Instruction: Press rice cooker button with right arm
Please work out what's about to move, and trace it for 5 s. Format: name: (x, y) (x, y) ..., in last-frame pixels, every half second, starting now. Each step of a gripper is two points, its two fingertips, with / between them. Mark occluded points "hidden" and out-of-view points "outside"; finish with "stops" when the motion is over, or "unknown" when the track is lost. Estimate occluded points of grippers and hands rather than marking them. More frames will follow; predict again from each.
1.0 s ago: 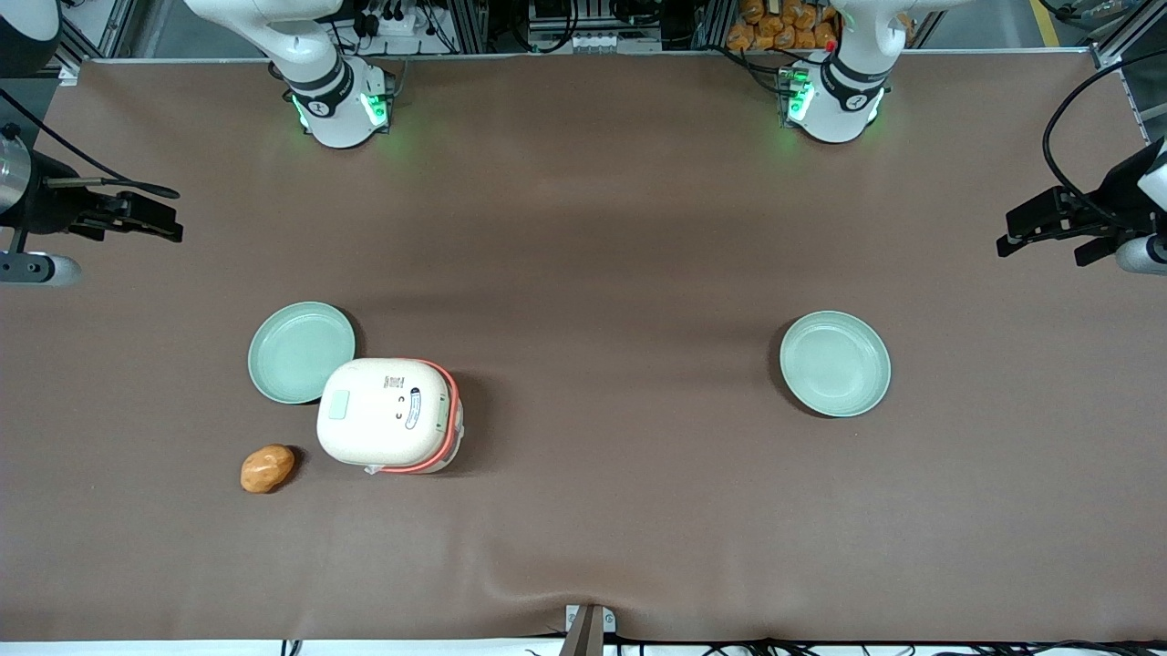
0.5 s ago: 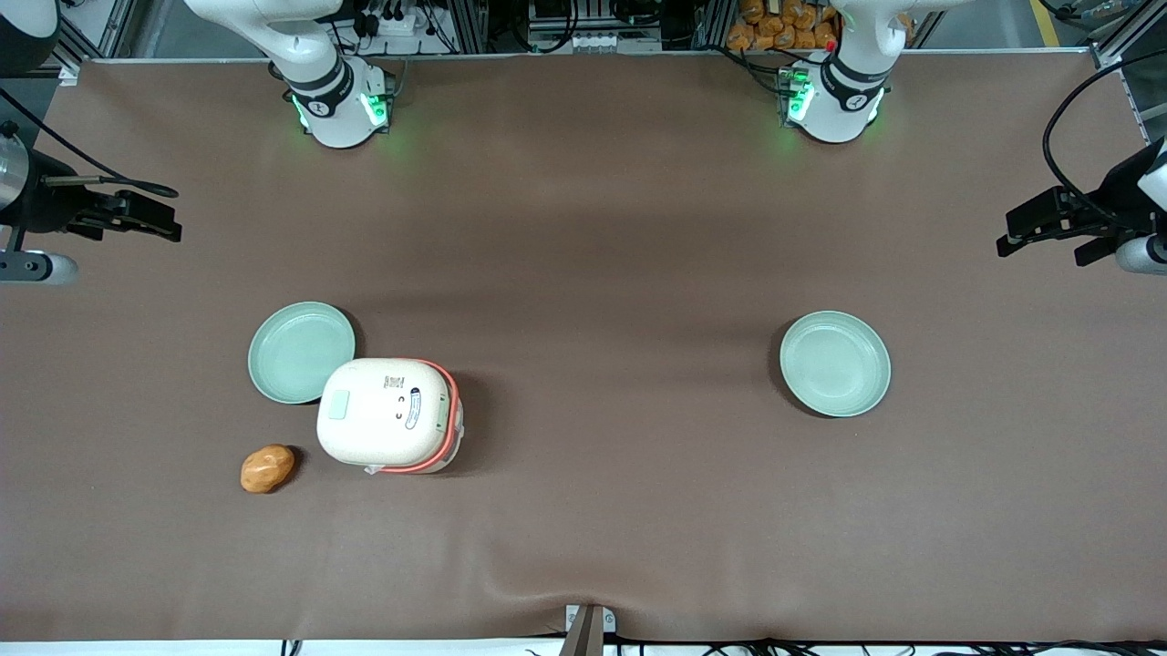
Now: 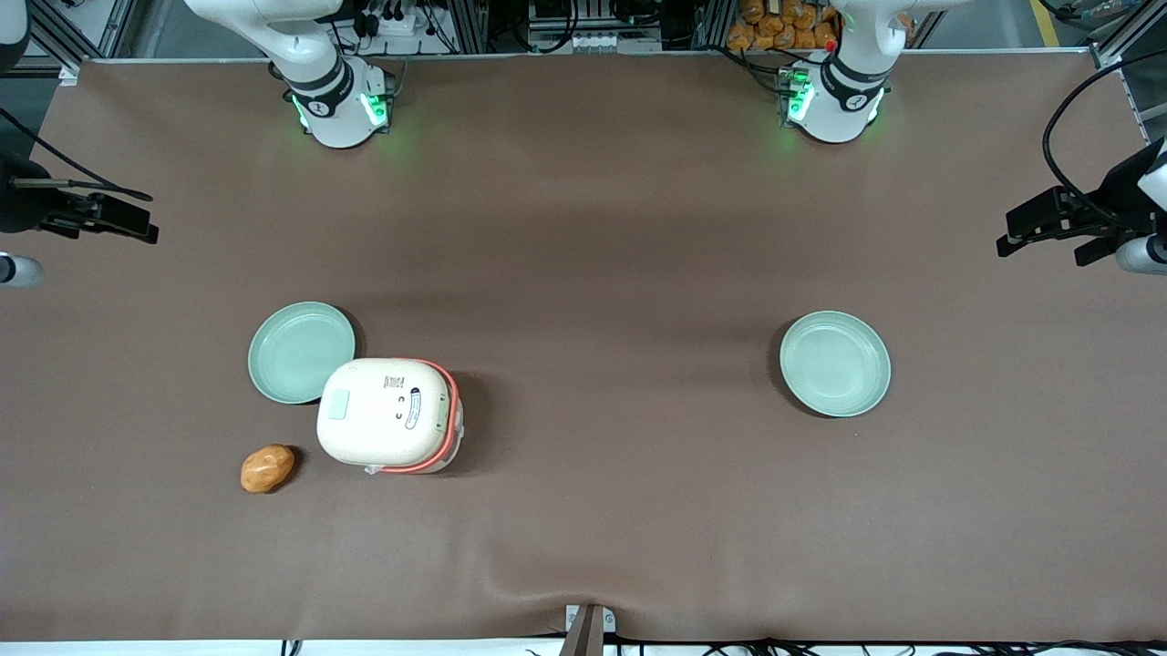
left gripper: (157, 241)/(155, 230) (157, 241)/(155, 230) (160, 239)/(160, 228) (214, 242)/(212, 230) (275, 313)/(274, 297) (322, 364)/(322, 348) (344, 386)/(344, 373) (351, 394)/(351, 381) stops

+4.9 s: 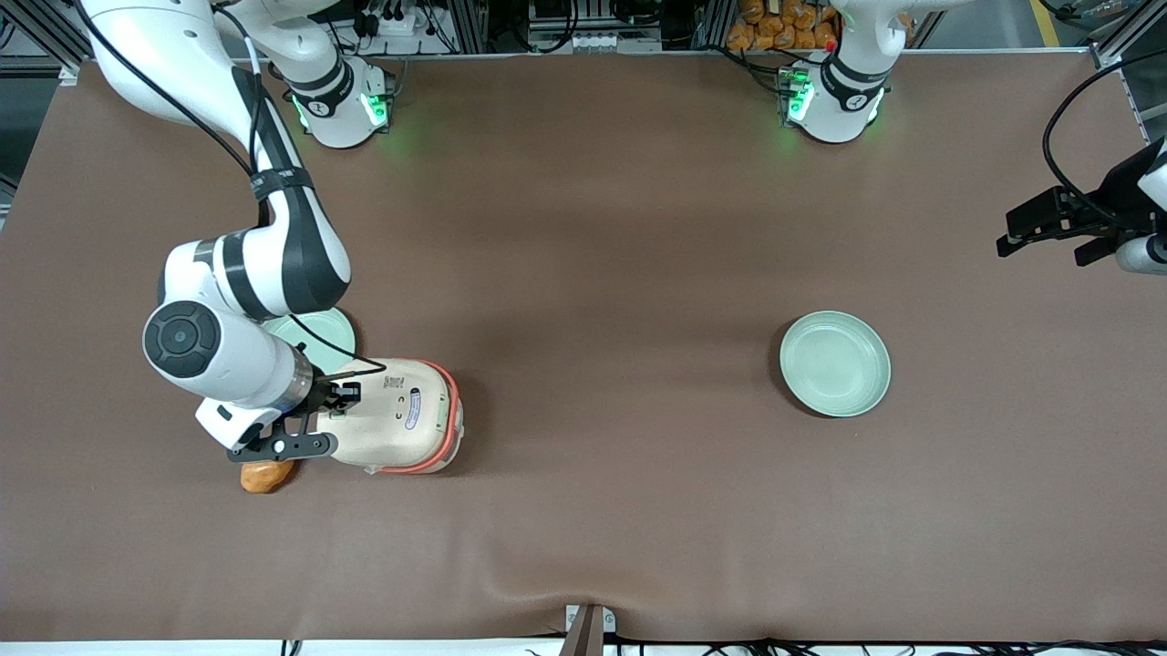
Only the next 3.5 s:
left gripper: (357, 399)/(357, 386) (350, 401)/(350, 386) (347, 383)/(347, 362) (348, 348)/(348, 326) (314, 307)/(313, 287) (193, 269)/(191, 255) (155, 262)/(153, 249) (140, 255)/(139, 242)

